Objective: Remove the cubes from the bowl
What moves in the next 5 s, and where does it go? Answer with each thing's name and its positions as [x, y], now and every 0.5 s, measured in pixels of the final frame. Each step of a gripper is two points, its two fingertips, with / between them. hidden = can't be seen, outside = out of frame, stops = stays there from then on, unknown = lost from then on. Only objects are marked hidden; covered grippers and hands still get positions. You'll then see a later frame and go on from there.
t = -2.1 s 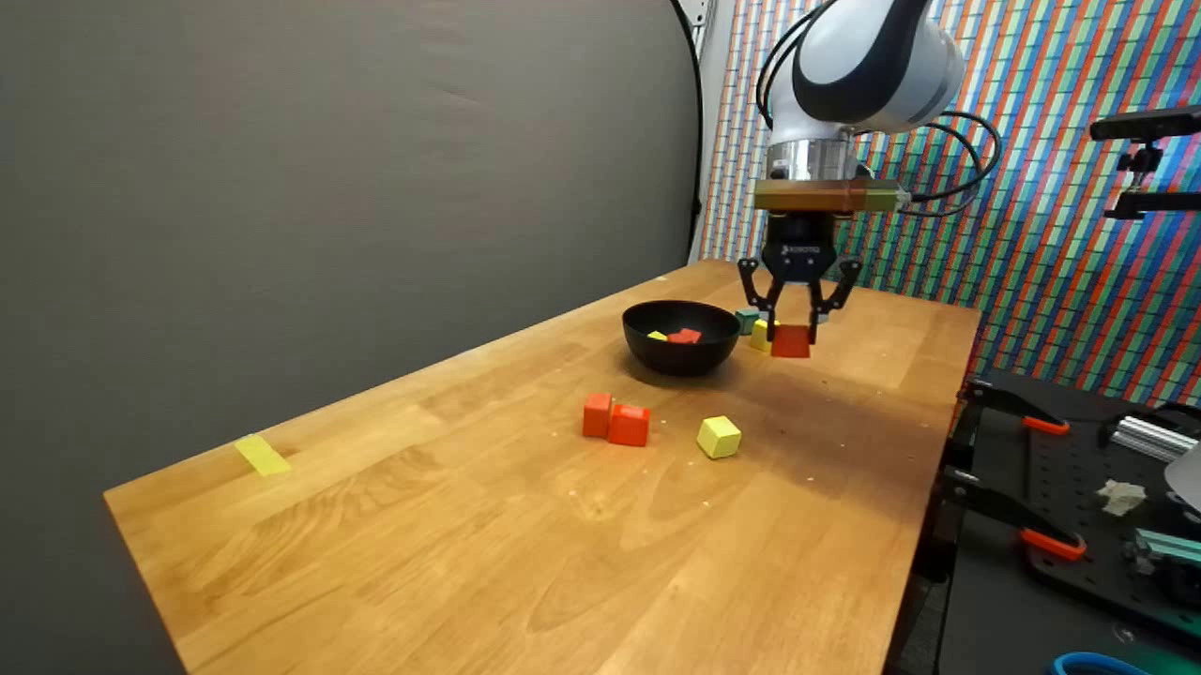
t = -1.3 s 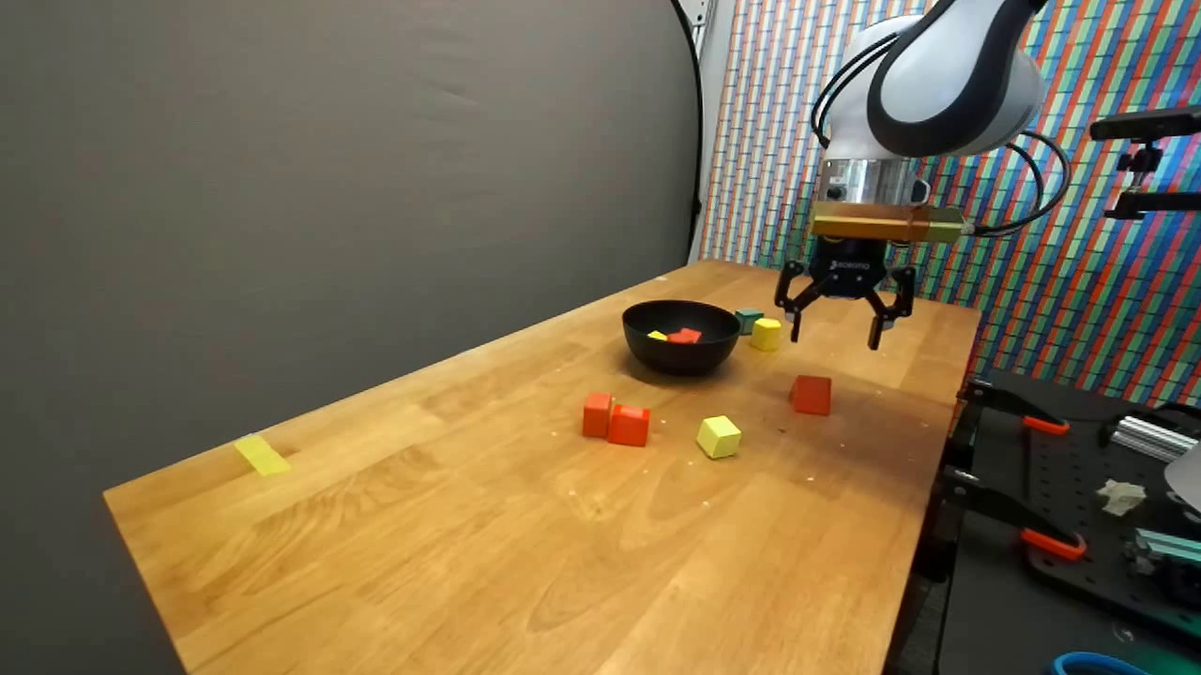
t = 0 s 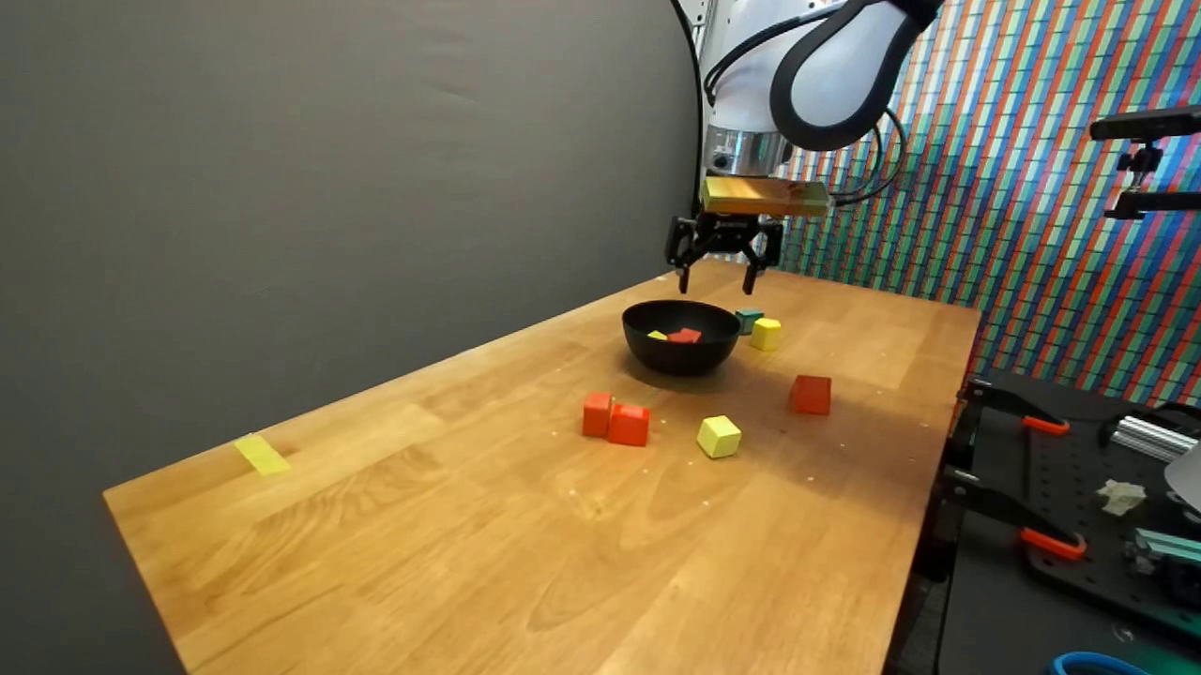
red hexagonal block: [687, 339] [687, 340] [687, 341] [684, 340] [687, 339] [697, 338] [696, 337] [666, 294] [622, 275] [590, 304] [594, 355]
small yellow block: [659, 341] [659, 341] [657, 339] [661, 342] [668, 344] [676, 346] stops
gripper: [744, 292]/[685, 292] [701, 317]/[653, 316] [686, 338]/[642, 336] [692, 337]/[650, 335] [696, 341]/[654, 339] [715, 344]/[682, 345] [711, 346]/[684, 346] [689, 293]/[662, 291] [627, 273]/[598, 271] [596, 302]/[570, 304] [605, 328]/[566, 337]

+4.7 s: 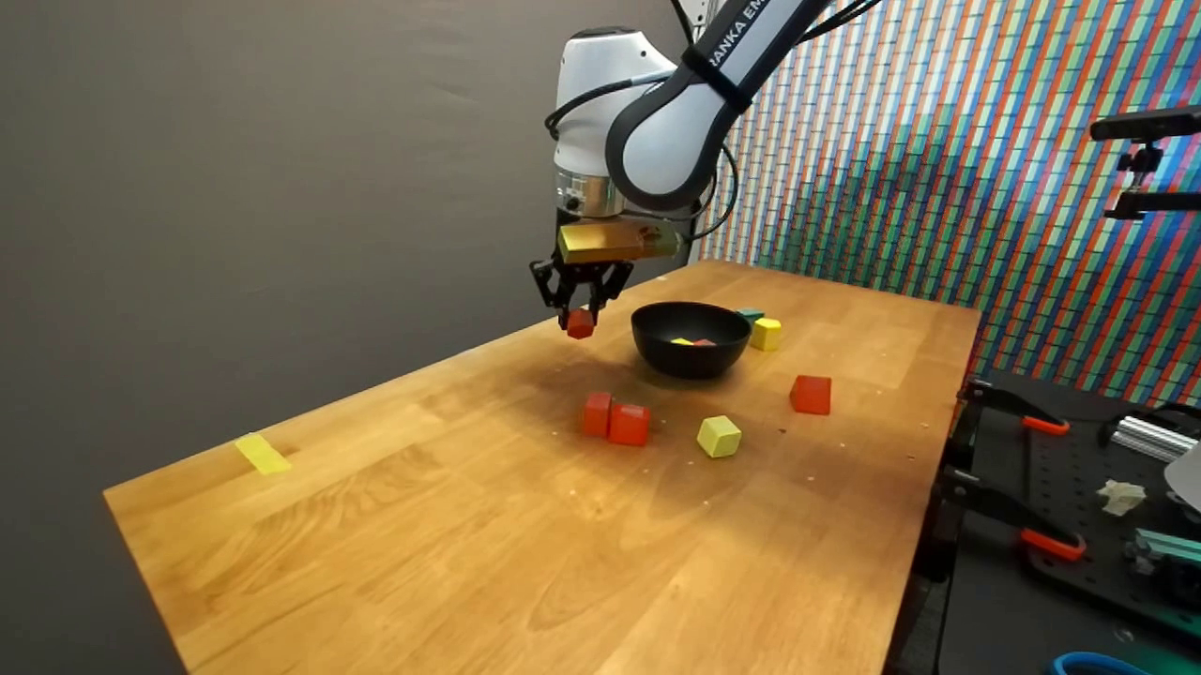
red hexagonal block: [580, 323] [601, 372] stops
gripper: [590, 323]/[564, 326] [623, 307]/[569, 321] [693, 285]/[637, 289] [716, 322]/[685, 322] [706, 342]/[669, 340] [703, 342]/[647, 336] [705, 347]/[651, 343] [710, 347]/[666, 345] [696, 308]/[686, 309] [701, 304]/[679, 306] [717, 314]/[669, 320]

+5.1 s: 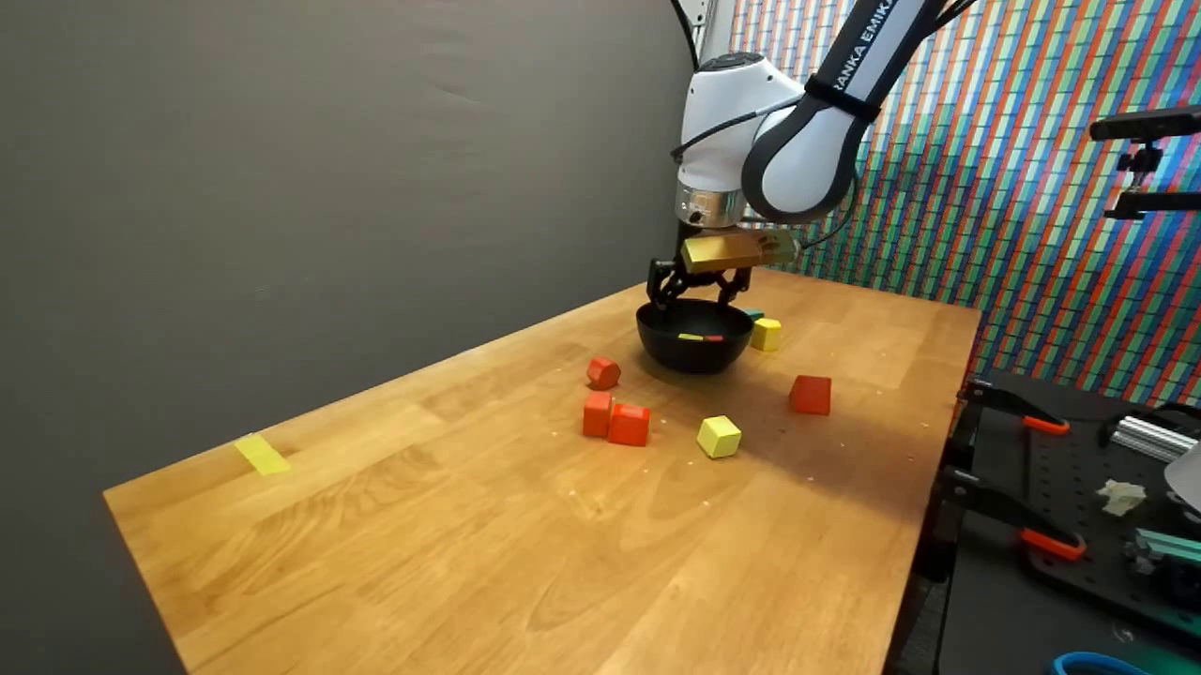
black bowl: [694, 336] [694, 336] [694, 336] [693, 336] [692, 336] [695, 326] [697, 317] [699, 311] [703, 319] [707, 328] [709, 334]
gripper: [717, 314]/[668, 322] [714, 280]/[672, 301] [725, 295]/[691, 323] [718, 294]/[693, 329] [714, 322]/[690, 356] [705, 319]/[685, 354] [704, 336]/[691, 355] [713, 349]/[707, 358] [730, 355]/[727, 361] [729, 335]/[727, 342] [743, 309]/[740, 315]

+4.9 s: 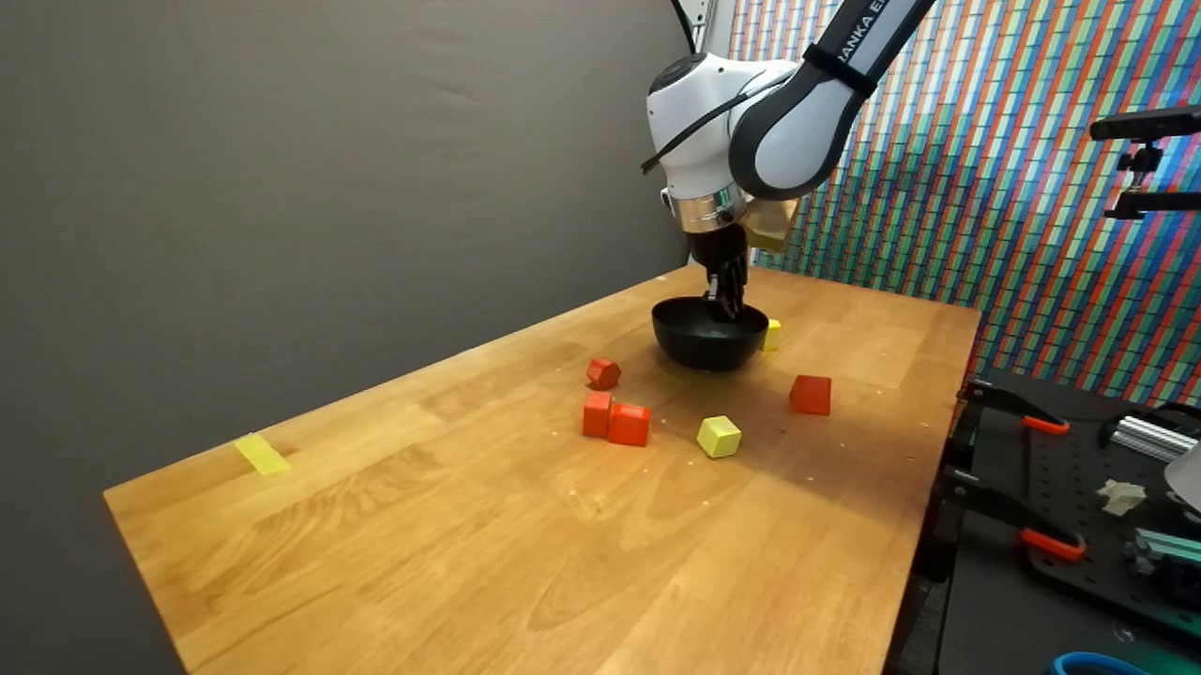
gripper: [737, 318]/[735, 324] [797, 300]/[793, 306] [868, 343]/[862, 349] [876, 332]/[843, 352] [828, 269]/[775, 284] [783, 262]/[735, 277] [789, 246]/[759, 267] [783, 250]/[757, 269] [750, 285]/[724, 308] [738, 308]/[713, 331] [733, 333]/[721, 346]

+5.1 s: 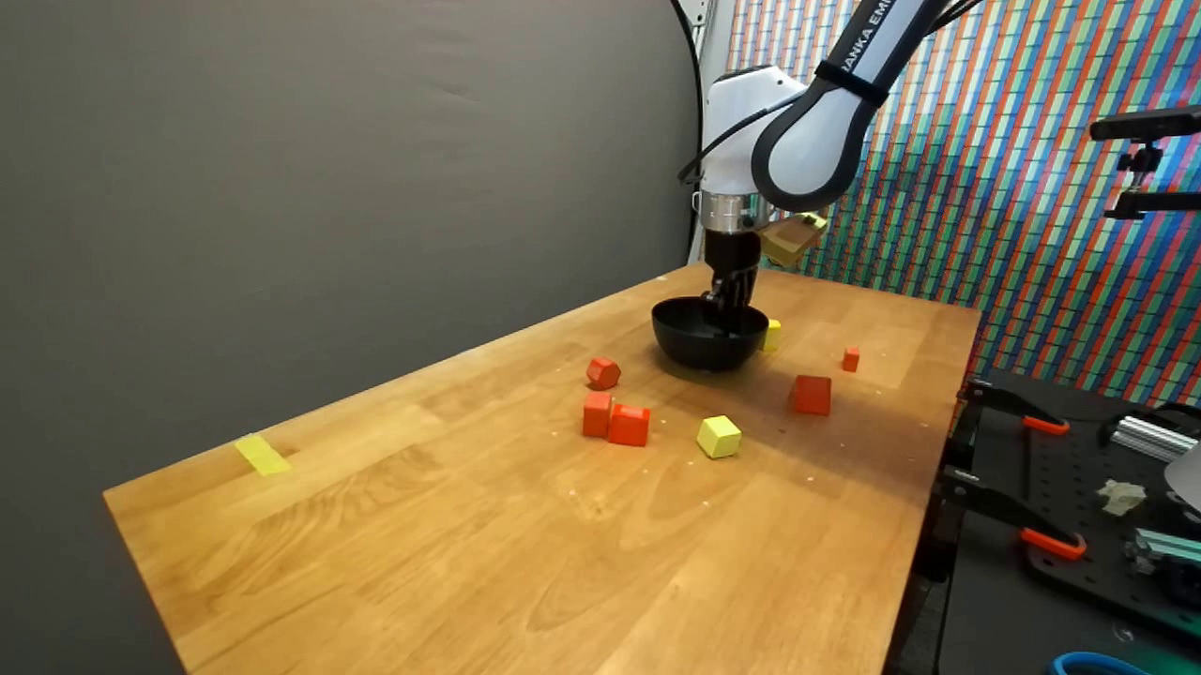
green cube: [724, 341] [713, 324] [685, 232] [691, 270] [678, 296] [670, 304] stops
gripper: [731, 335]/[721, 346] [717, 330]/[709, 336] [688, 233]/[681, 240] [705, 269]/[697, 276] [684, 286]/[674, 291] [703, 287]/[672, 301] [708, 281]/[672, 294] [722, 263]/[679, 266] [745, 303]/[721, 306] [758, 338]/[724, 346] [729, 347]/[711, 350]

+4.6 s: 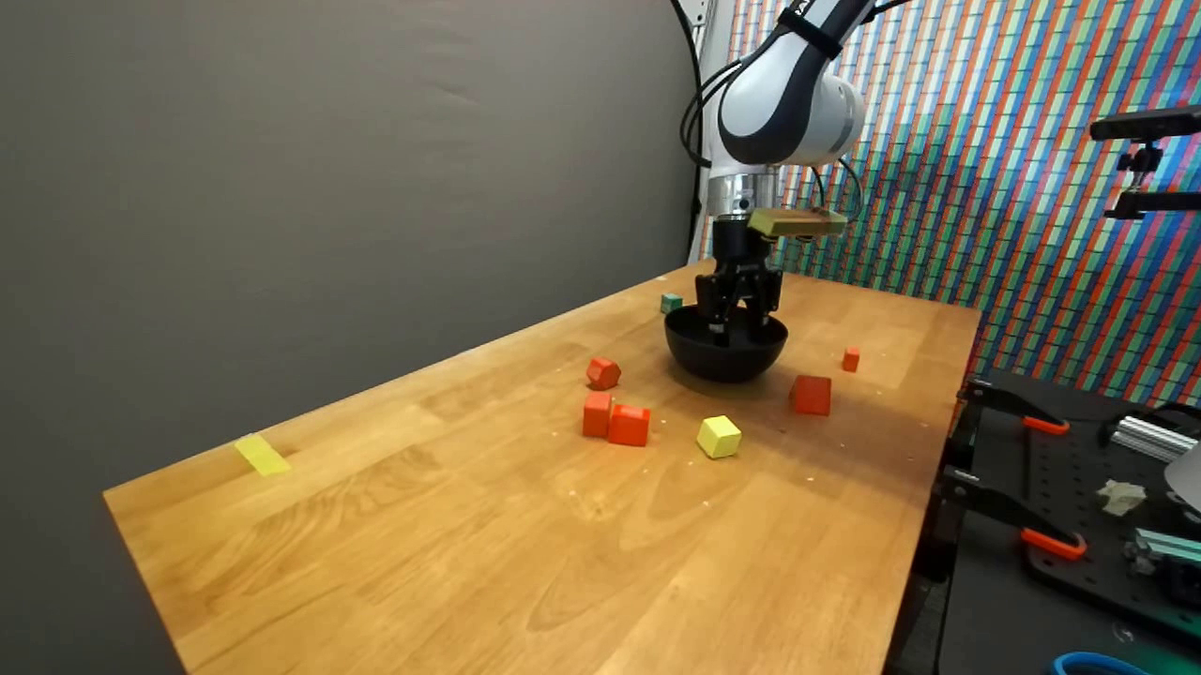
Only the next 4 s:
small yellow block: hidden hidden hidden hidden [698, 332] [669, 287] [631, 281] [625, 305] [619, 328]
gripper: [755, 343]/[724, 350] [727, 345]/[705, 348] [728, 349]/[687, 354] [722, 364]/[697, 367] [706, 336]/[685, 338] [673, 287]/[657, 294] [634, 280]/[619, 289] [632, 313]/[610, 327] [657, 299]/[627, 322]

